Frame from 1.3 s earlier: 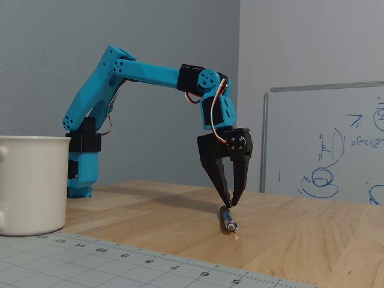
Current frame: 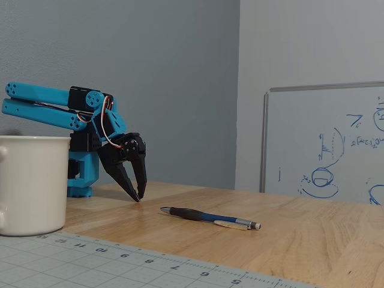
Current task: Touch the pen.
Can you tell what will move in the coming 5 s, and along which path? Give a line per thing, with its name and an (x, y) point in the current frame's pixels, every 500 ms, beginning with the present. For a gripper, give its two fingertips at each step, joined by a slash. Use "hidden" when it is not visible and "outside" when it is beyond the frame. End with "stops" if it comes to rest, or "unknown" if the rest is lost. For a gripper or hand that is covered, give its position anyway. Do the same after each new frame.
black robot gripper: (139, 202)/(141, 199) (137, 201)/(139, 198) (138, 197)/(141, 194) (141, 191)/(143, 188) (145, 170)/(148, 167) (169, 145)/(172, 141) (207, 163)/(210, 159) (202, 187)/(205, 184) (201, 203)/(205, 201) (200, 212)/(204, 210) (199, 214)/(203, 212)

